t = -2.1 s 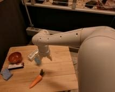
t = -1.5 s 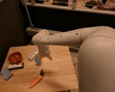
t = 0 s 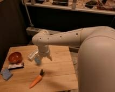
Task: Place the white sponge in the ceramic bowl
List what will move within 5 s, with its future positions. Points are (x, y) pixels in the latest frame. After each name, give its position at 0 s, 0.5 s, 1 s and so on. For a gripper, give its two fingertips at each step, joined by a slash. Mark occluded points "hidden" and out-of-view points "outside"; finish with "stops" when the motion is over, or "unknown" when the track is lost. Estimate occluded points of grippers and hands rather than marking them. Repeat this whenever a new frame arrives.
robot's right gripper: (40, 60)/(51, 59) (34, 61)/(46, 59) (25, 62)/(37, 59) (13, 66)/(26, 60) (9, 68)/(22, 61) (9, 68)/(22, 61) (1, 70)/(15, 64) outside/(11, 66) outside/(7, 68) outside/(6, 69) outside/(7, 71)

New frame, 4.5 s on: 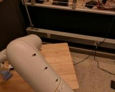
blue-grey sponge: (6, 74) (6, 74) (6, 74) (6, 75) (6, 74) (5, 72) (6, 64) hidden hidden hidden hidden
robot's right gripper: outside/(6, 69) outside/(7, 71) outside/(8, 71) outside/(7, 72) (3, 76)/(4, 75) (3, 69)/(4, 68) (6, 61)/(7, 60) (13, 55)/(14, 54) (12, 56)/(18, 52) (9, 57)/(20, 50) (8, 58)/(19, 51)

